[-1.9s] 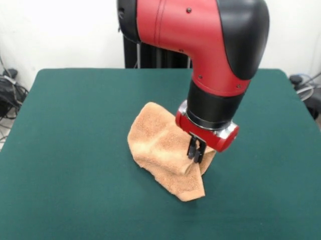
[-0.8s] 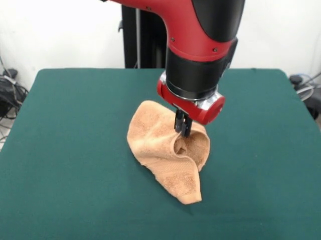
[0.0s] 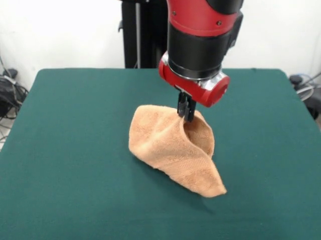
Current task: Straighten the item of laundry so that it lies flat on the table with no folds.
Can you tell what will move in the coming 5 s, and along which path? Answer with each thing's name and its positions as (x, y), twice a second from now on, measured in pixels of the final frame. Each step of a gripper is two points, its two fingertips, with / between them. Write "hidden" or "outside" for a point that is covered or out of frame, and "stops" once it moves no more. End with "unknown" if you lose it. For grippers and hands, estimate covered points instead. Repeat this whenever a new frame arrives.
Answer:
orange towel: (175, 149) (181, 140) (169, 130) (158, 120) (133, 112) (104, 106) (105, 100) (106, 97) (104, 101) (101, 107) (100, 110)
gripper: (185, 119)/(185, 119) (183, 103)/(183, 103) (163, 84)/(163, 84) (142, 71)/(142, 71) (119, 59)/(119, 59) (87, 51)/(87, 51) (94, 42)/(94, 42) (96, 37)/(96, 37) (95, 35)/(95, 35) (95, 38)/(95, 38) (95, 32)/(95, 32)

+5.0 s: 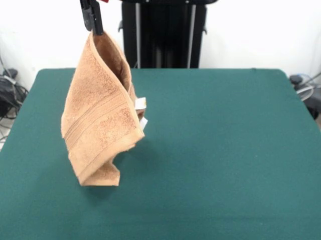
orange towel: (100, 110) (106, 104) (98, 86) (114, 64) (147, 56) (166, 54) (159, 57) (147, 116) (140, 145) (137, 155) (137, 155)
gripper: (95, 32)/(95, 32) (93, 12)/(93, 12) outside outside outside outside outside outside outside outside outside

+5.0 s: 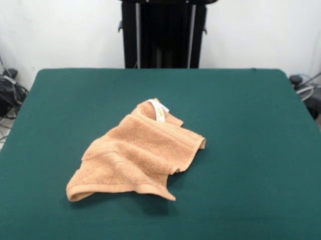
orange towel: (137, 155) (137, 155) (137, 155) (137, 155) (137, 155) (137, 155) (137, 155) (137, 155) (137, 156) (138, 157) (142, 162)
gripper: outside outside (150, 60)/(128, 52) (132, 107)/(114, 98) (141, 129)/(126, 121) (151, 140)/(136, 131) (159, 149)/(143, 141) (165, 156)/(149, 148) (164, 164)/(148, 156) (164, 165)/(148, 157) (166, 170)/(149, 162)

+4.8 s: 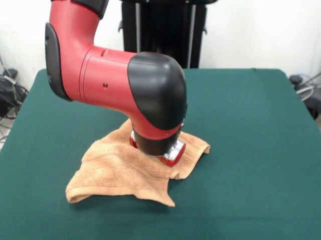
orange towel: (139, 158) (147, 171) (155, 185) (166, 195) (177, 201) stops
gripper: (165, 169)/(148, 160) (175, 183)/(158, 175) (188, 199)/(169, 190) (203, 214)/(183, 205) (222, 226)/(201, 216) (224, 217)/(203, 206) (216, 189)/(196, 178) (215, 144)/(192, 133) (192, 80)/(167, 69) (155, 59)/(135, 48) (150, 67)/(130, 56)

